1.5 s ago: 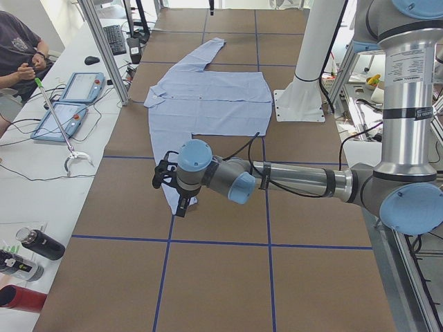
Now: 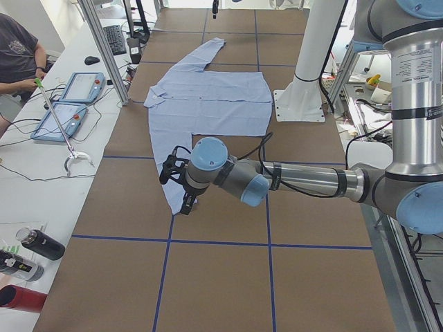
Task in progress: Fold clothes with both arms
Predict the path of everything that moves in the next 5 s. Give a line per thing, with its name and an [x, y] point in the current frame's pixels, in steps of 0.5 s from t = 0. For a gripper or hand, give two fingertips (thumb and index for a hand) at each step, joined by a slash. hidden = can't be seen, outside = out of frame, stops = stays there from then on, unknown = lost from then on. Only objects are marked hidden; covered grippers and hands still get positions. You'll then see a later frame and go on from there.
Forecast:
robot's left gripper: [184, 208]/[193, 185] [182, 205]/[192, 182] [183, 200]/[193, 178] [183, 197]/[194, 175] [183, 196]/[194, 174] [183, 195]/[194, 173] [186, 194]/[197, 172] stops
robot's right gripper: [215, 18]/[216, 13] [214, 30]/[219, 25] [218, 36]/[223, 32] [220, 40]/[225, 35] [221, 41]/[224, 37] [221, 42]/[224, 38] [223, 41]/[223, 41] [217, 40]/[217, 40] [199, 50]/[199, 50] [186, 70]/[186, 70] [182, 85]/[182, 85]

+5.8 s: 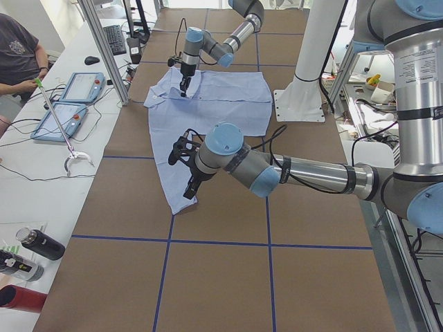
hand on the left: [35, 81]/[38, 85] [35, 76]/[39, 83] [28, 77]/[31, 84] [16, 82]/[17, 87] [5, 86]/[4, 91] [3, 88]/[2, 92] [3, 87]/[2, 92] [10, 85]/[10, 90] [29, 83]/[31, 87] [35, 82]/[38, 86] [35, 82]/[38, 86]
robot's left gripper: [187, 193]/[198, 171] [187, 193]/[198, 171] [181, 194]/[192, 173] [175, 187]/[183, 167] [173, 201]/[178, 183] [184, 204]/[186, 190] [188, 206]/[189, 194] [189, 206]/[190, 197] [188, 205]/[188, 200] [182, 173]/[182, 173] [179, 118]/[179, 118]
robot's right gripper: [183, 96]/[183, 96] [183, 98]/[183, 98] [182, 100]/[185, 97] [180, 91]/[188, 87] [180, 81]/[187, 78] [178, 78]/[186, 74] [178, 77]/[186, 74] [177, 75]/[185, 72] [176, 74]/[184, 71] [176, 63]/[184, 60] [180, 45]/[186, 42]

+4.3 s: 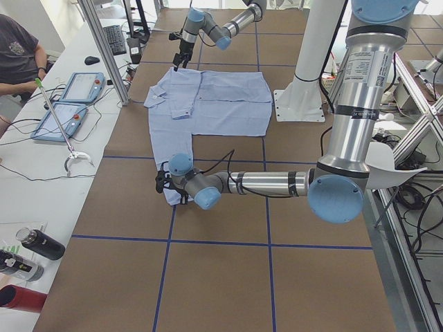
light blue shirt: [199, 113] [201, 111] [204, 108] [207, 105] [209, 102] stops
robot's left gripper: [186, 194]/[186, 193] [177, 139]/[177, 139] [185, 96]/[185, 96] [191, 74]/[191, 74] [192, 69]/[192, 68] [195, 69]/[195, 69] [197, 67]/[197, 67] [198, 66]/[198, 61] [200, 66]/[201, 52] [211, 73]/[213, 59] [215, 86]/[221, 72]
robot's right gripper: [175, 70]/[183, 67] [178, 52]/[184, 49] [184, 37]/[189, 33] [186, 32]/[191, 28] [186, 32]/[190, 28] [185, 32]/[190, 28] [185, 32]/[190, 28] [185, 32]/[190, 28] [185, 31]/[190, 28] [193, 34]/[200, 32] [212, 50]/[221, 48]

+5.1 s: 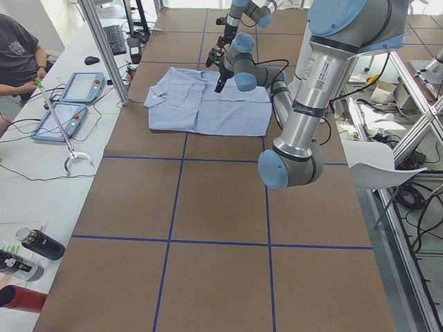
hand on the right: [38, 75]/[39, 80] [40, 74]/[42, 78] [41, 72]/[45, 75] [42, 71]/[48, 73] [41, 72]/[47, 75] [41, 73]/[46, 77] [41, 74]/[45, 78] [40, 74]/[44, 78] [39, 75]/[42, 79] stops
robot's left gripper: [216, 90]/[221, 77] [220, 103]/[225, 90] [220, 106]/[224, 92] [220, 106]/[224, 93] [220, 106]/[224, 93] [220, 106]/[224, 92] [221, 107]/[224, 93] [223, 113]/[226, 98] [226, 118]/[228, 103] [236, 127]/[237, 111] [257, 129]/[255, 114]
robot's right gripper: [218, 53]/[227, 51] [240, 63]/[250, 61] [252, 72]/[261, 69] [254, 74]/[263, 72] [255, 75]/[262, 72] [258, 74]/[261, 74] [261, 73]/[261, 73] [261, 71]/[261, 71] [261, 70]/[261, 70] stops

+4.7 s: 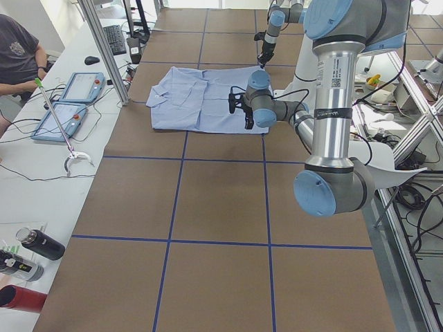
robot's left gripper: [246, 127]/[245, 112] [263, 130]/[260, 116] [271, 131]/[267, 119] [270, 133]/[267, 123] [269, 133]/[266, 124] [267, 133]/[264, 125] [265, 133]/[264, 127] [264, 130]/[264, 130] [263, 127]/[263, 127] [257, 117]/[257, 117] [236, 103]/[236, 103]
robot's right gripper: [262, 68]/[262, 68] [262, 67]/[262, 67] [262, 67]/[262, 67] [262, 67]/[262, 67] [261, 67]/[262, 67] [261, 67]/[262, 67] [261, 66]/[262, 66] [261, 66]/[262, 66] [262, 66]/[262, 66] [261, 61]/[261, 61] [249, 57]/[249, 57]

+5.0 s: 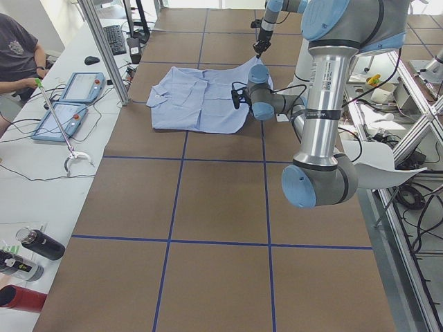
light blue shirt: [205, 98] [197, 98] [190, 98] [186, 98] stops
robot's left gripper: [237, 103]/[237, 103] [211, 101]/[211, 101] [193, 104]/[193, 104] [182, 111]/[182, 111] [172, 116]/[172, 116] [167, 117]/[167, 117] [163, 121]/[163, 121] [159, 127]/[158, 123] [155, 125]/[154, 120] [161, 124]/[160, 118] [162, 125]/[161, 119]
robot's right gripper: [249, 57]/[249, 57] [225, 54]/[225, 54] [204, 54]/[204, 54] [189, 55]/[189, 55] [182, 60]/[182, 60] [177, 62]/[177, 62] [175, 63]/[175, 63] [169, 65]/[173, 63] [164, 61]/[175, 56] [184, 63]/[194, 59] [201, 65]/[211, 62]

